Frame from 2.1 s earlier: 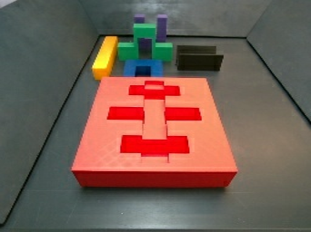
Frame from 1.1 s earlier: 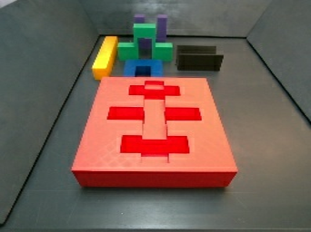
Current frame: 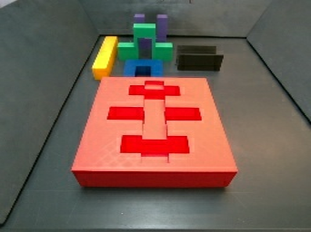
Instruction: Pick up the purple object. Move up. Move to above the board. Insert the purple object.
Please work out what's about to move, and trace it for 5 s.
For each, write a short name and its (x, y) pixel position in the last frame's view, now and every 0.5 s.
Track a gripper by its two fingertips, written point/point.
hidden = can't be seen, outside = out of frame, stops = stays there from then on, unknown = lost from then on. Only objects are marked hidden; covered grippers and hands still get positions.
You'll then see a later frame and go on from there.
purple U-shaped block: (150, 33) (150, 33) (150, 33) (150, 33) (150, 33) (150, 32) (149, 31) (148, 31) (147, 25) (146, 16) hidden
gripper: (190, 0)/outside (186, 5)/(159, 3) (178, 9)/(150, 9) (179, 17)/(153, 17) (175, 24)/(149, 23) (168, 24)/(156, 24) (166, 23)/(154, 23) (164, 23)/(153, 23) (164, 23)/(152, 23) outside outside

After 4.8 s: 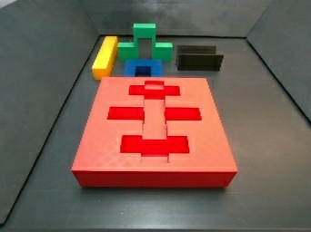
purple U-shaped block: hidden hidden hidden hidden (123, 1) (140, 8) (149, 34) (158, 75) (160, 99) (156, 110) (153, 117)
gripper: outside outside outside outside outside outside (204, 8)/(167, 7) (206, 59)/(174, 60) (203, 87)/(172, 90) (197, 96)/(167, 99) (196, 107)/(167, 108)

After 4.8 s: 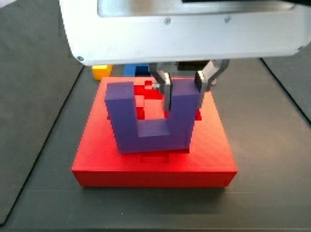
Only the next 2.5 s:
purple U-shaped block: (153, 117) (153, 118) (153, 120) (154, 125) (156, 134) (157, 140)
gripper: (195, 102)/(165, 104) (201, 107)/(172, 107) (194, 107)/(166, 107) (195, 120)/(167, 120) (193, 132)/(168, 132) (193, 131)/(168, 132)

